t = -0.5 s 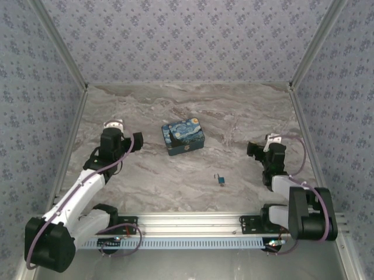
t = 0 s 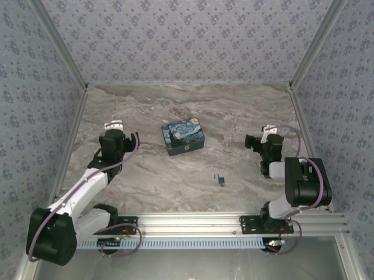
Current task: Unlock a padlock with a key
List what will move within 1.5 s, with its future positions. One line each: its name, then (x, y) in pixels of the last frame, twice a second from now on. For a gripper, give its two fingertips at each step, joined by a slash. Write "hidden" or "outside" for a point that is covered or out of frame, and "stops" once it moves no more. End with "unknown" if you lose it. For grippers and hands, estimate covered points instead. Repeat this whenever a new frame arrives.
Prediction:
robot's left gripper: (109, 135)/(131, 132) (106, 136)/(127, 133) (104, 136)/(125, 134) (103, 131)/(123, 129)

